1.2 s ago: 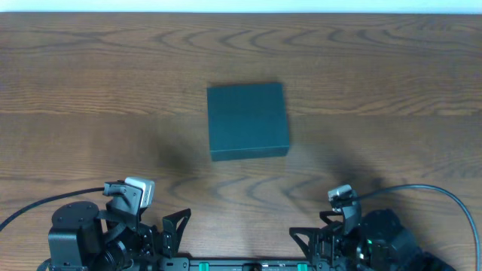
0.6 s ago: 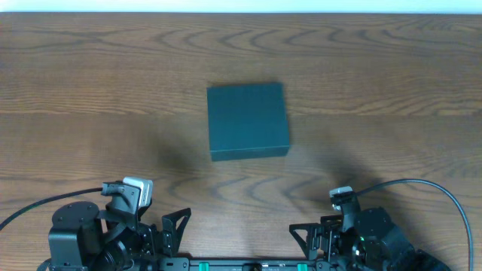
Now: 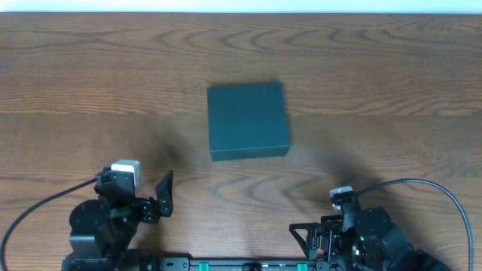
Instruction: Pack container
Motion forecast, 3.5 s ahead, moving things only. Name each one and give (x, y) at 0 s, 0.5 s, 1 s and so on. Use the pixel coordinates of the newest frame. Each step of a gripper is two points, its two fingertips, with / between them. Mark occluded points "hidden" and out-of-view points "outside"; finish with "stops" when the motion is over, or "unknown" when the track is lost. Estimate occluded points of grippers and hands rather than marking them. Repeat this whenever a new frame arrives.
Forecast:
right gripper: (290, 225)/(334, 201) (290, 225)/(334, 201) (290, 225)/(334, 201) (290, 225)/(335, 201) (290, 223)/(331, 196) (283, 215)/(313, 183) stops

